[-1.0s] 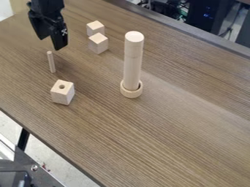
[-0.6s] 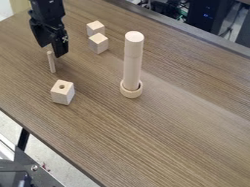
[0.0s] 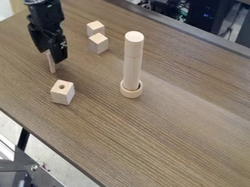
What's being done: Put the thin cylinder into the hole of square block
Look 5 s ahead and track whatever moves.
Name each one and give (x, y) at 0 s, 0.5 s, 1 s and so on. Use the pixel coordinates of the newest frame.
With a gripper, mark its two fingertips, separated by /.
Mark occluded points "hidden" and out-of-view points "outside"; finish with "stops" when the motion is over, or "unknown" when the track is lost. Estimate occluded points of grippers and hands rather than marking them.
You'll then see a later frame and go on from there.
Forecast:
thin wooden cylinder: (51, 62) (51, 62) (50, 62) (54, 55) (58, 47) (58, 60) (57, 66) (56, 73) (55, 78) (55, 78) (56, 76)
black robot gripper: (45, 50)/(61, 61) (43, 53)/(54, 62) (46, 59)/(50, 62) (49, 51)/(53, 54) (52, 43)/(56, 45) (54, 59)/(57, 62) (54, 63)/(56, 66) (53, 69)/(55, 73) (52, 75)/(54, 78) (52, 75)/(54, 78) (53, 73)/(56, 76)

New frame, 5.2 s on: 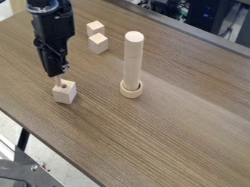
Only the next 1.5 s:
thin wooden cylinder: (57, 75) (58, 77) (61, 76) (63, 76)
black robot gripper: (54, 72)/(56, 75) (55, 74)/(58, 77) (58, 73)/(61, 76) (61, 73)/(63, 76)

